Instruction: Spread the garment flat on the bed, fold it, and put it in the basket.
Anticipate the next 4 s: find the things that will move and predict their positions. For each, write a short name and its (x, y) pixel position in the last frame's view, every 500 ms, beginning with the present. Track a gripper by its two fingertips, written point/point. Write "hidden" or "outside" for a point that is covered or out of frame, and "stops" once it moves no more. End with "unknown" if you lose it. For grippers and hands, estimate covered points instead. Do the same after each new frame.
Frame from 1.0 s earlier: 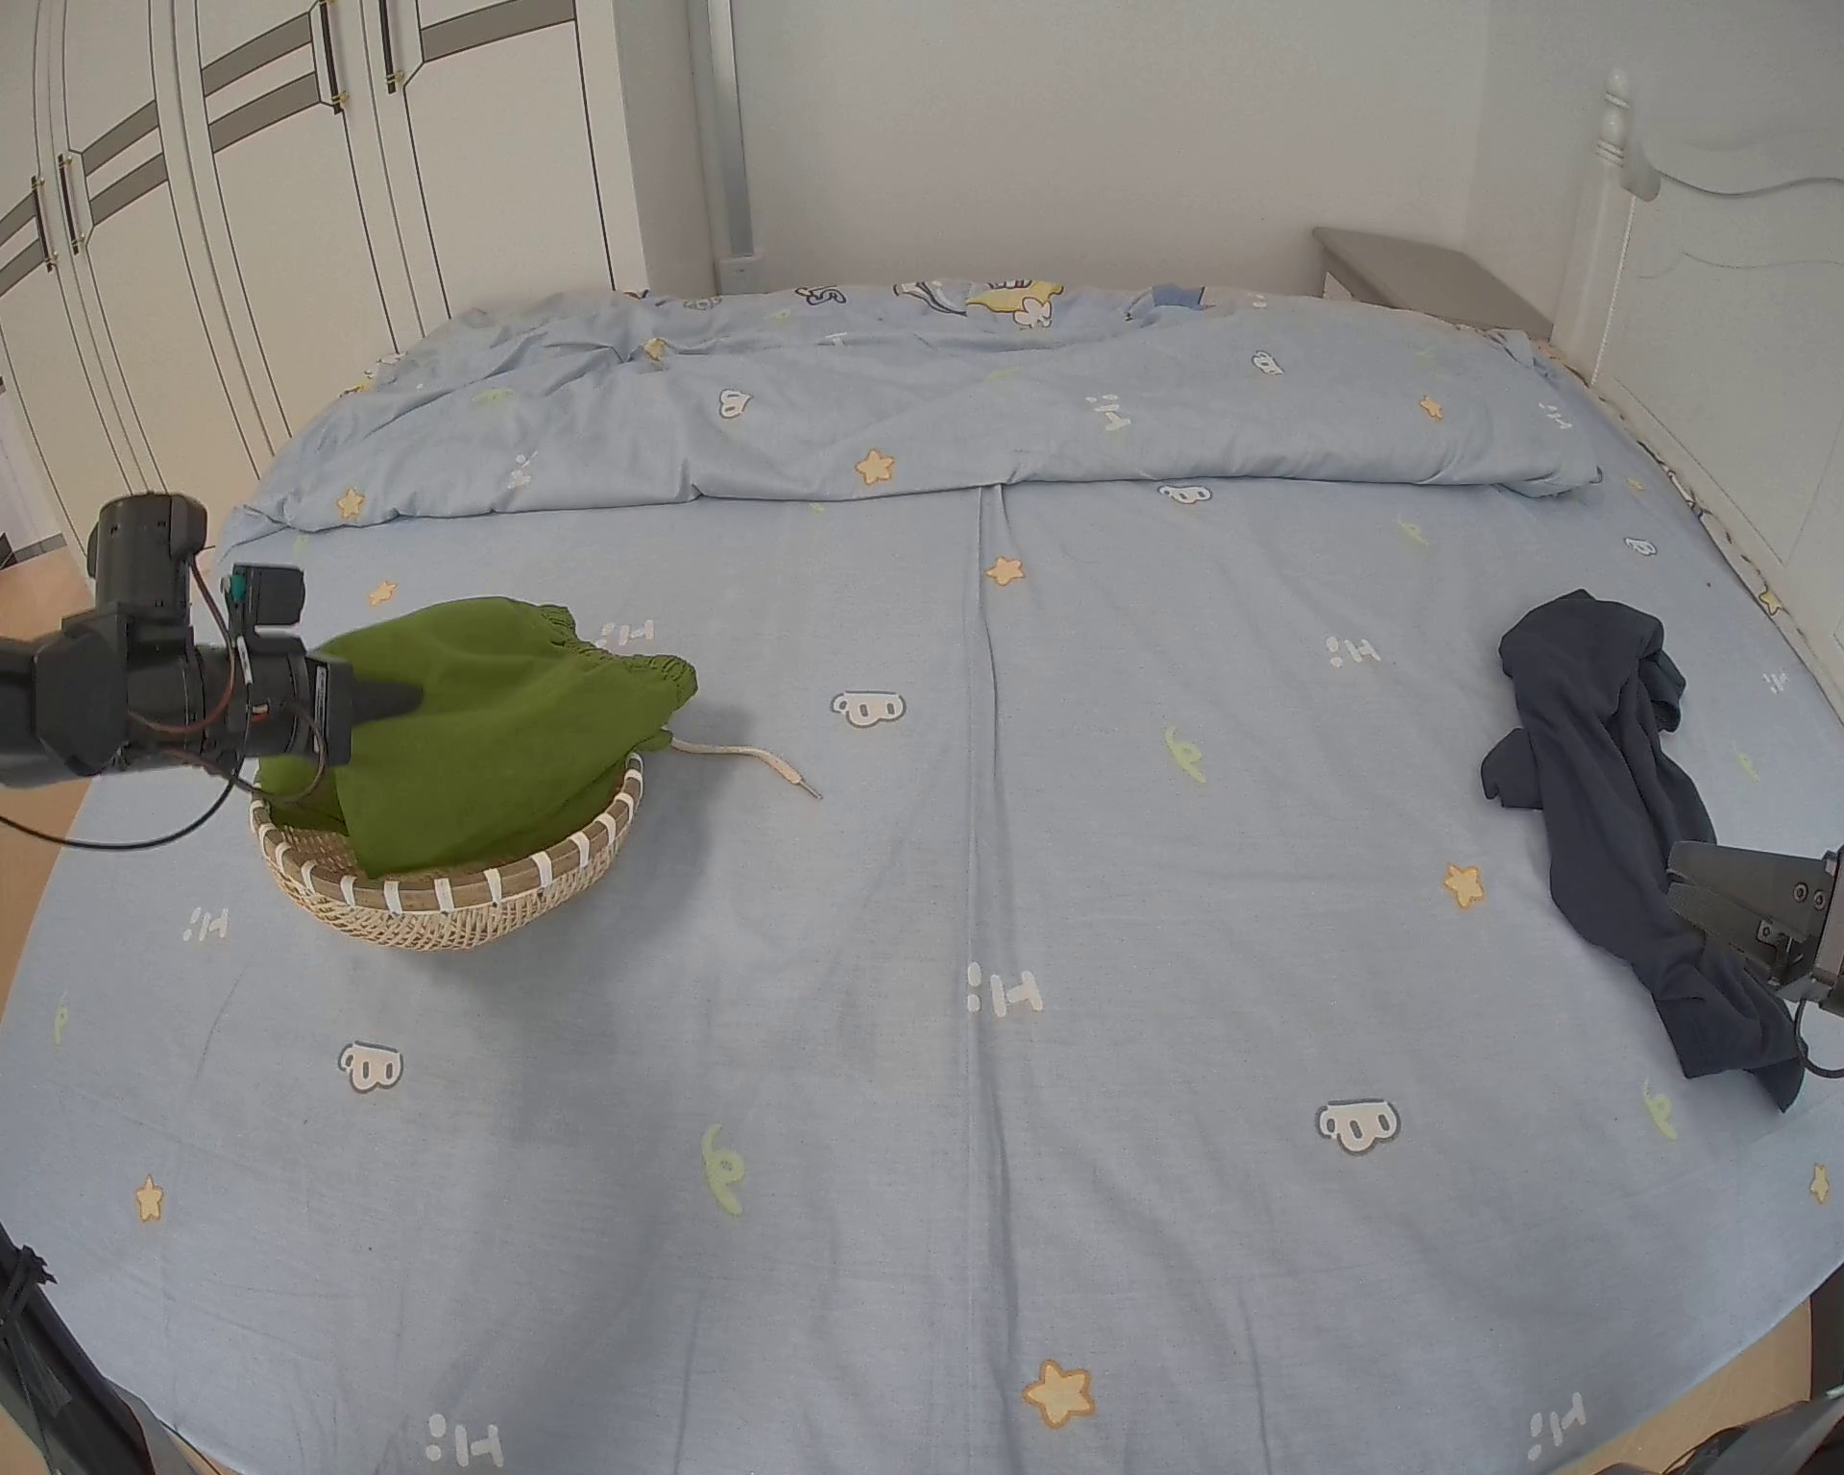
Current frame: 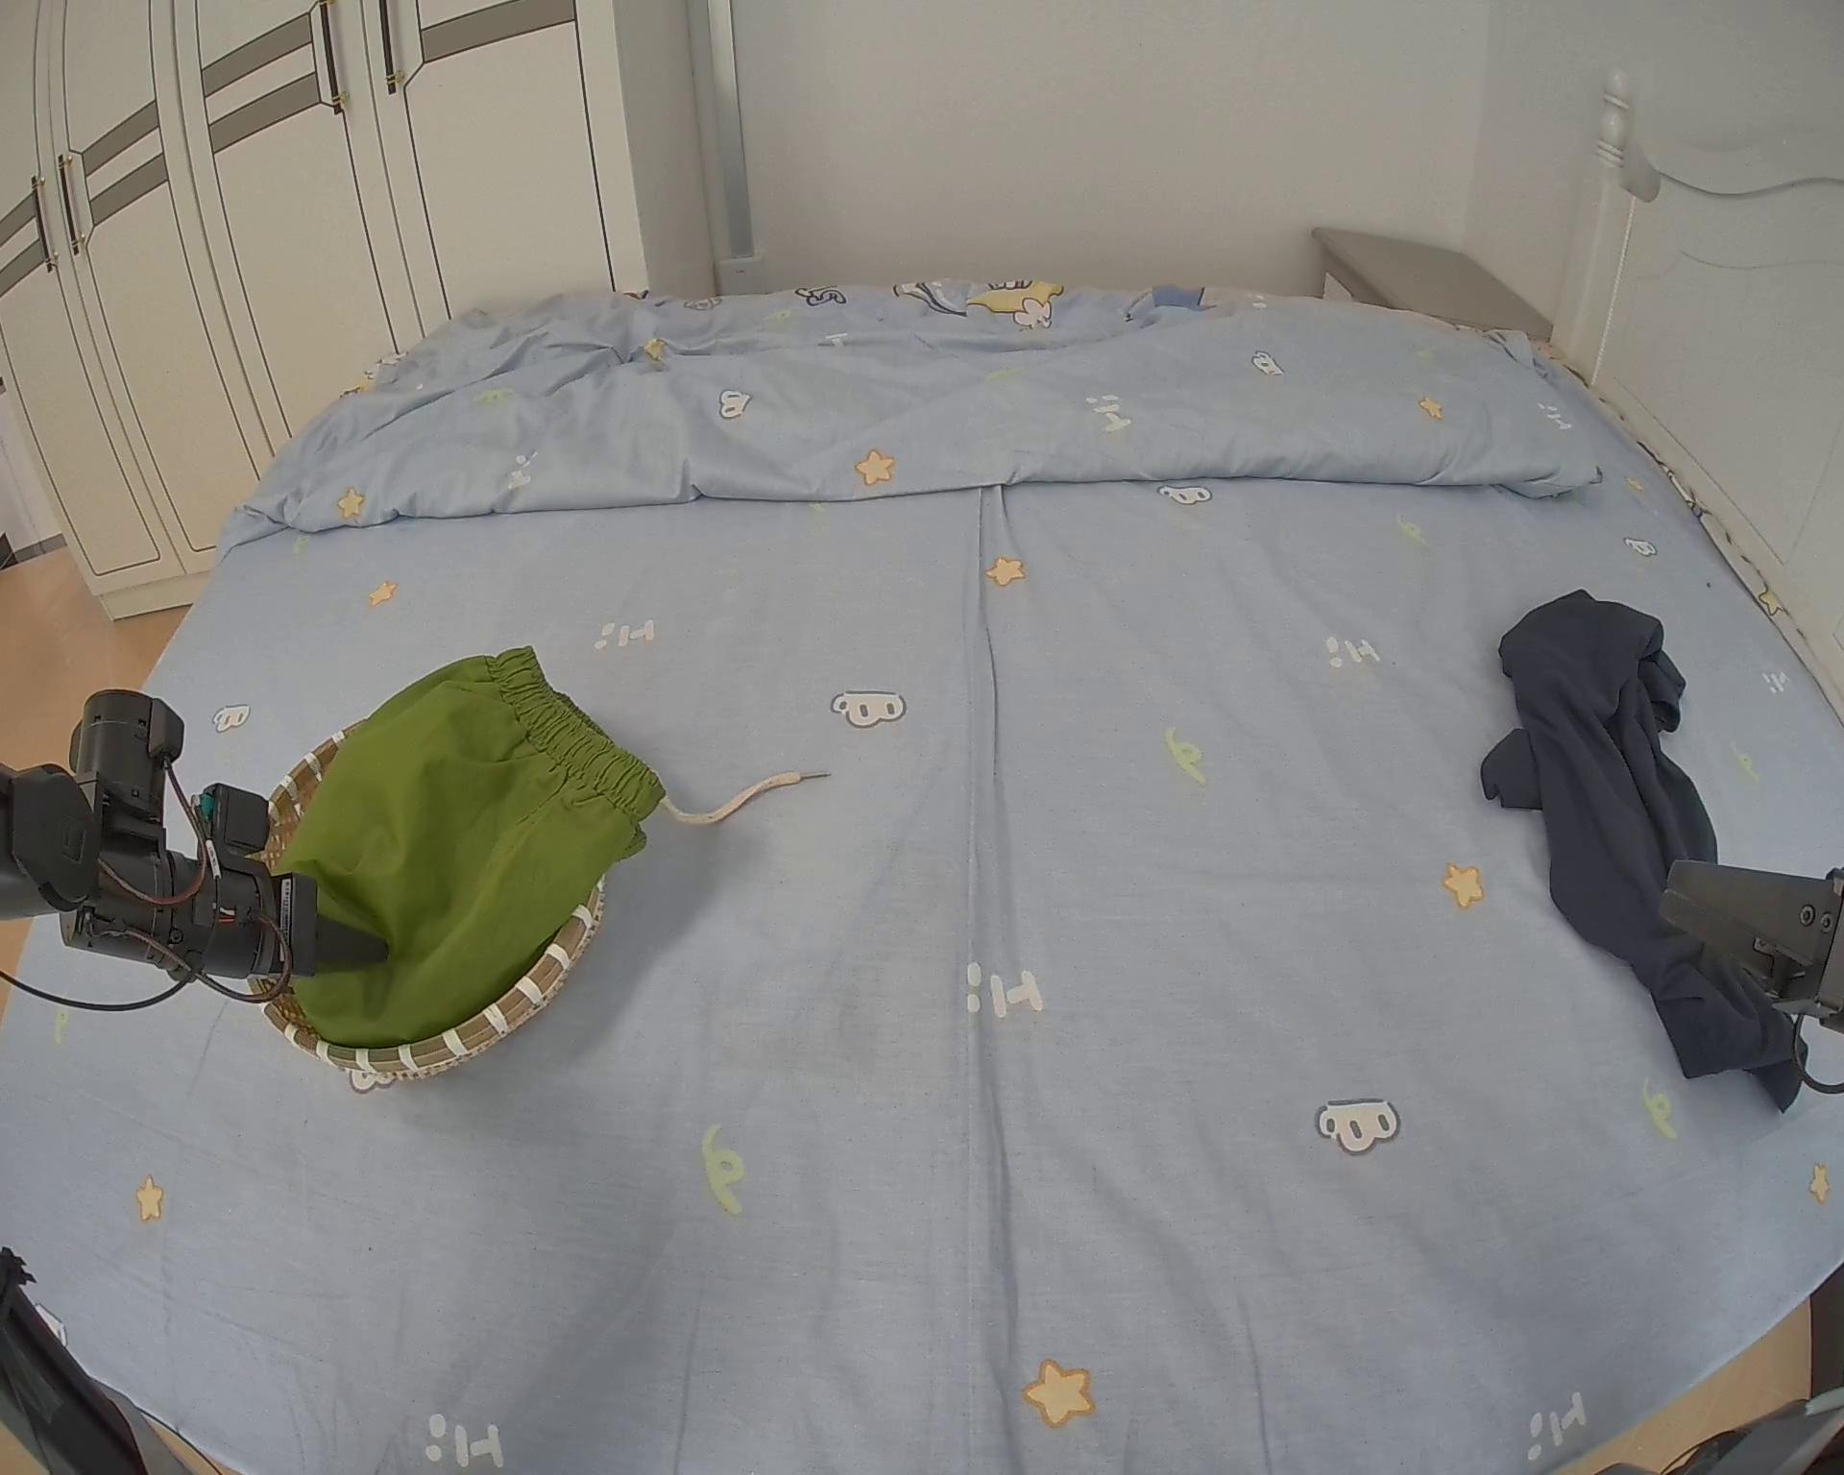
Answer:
robot's left gripper: (372, 935)/(376, 935) (295, 920)/(379, 916) (240, 933)/(327, 936) (281, 1040)/(369, 1105) (321, 1303)/(423, 1470) (171, 1308)/(322, 1458) (74, 1227)/(208, 1307) stops
robot's right gripper: (1661, 884)/(1653, 911) (1661, 884)/(1654, 910) (1662, 883)/(1653, 909) (1658, 1126)/(1622, 1088) (1665, 1464)/(1660, 1319) (1656, 1350)/(1744, 1235) (1730, 1222)/(1831, 1167) (1724, 1240)/(1825, 1171) (1732, 1238)/(1831, 1168)

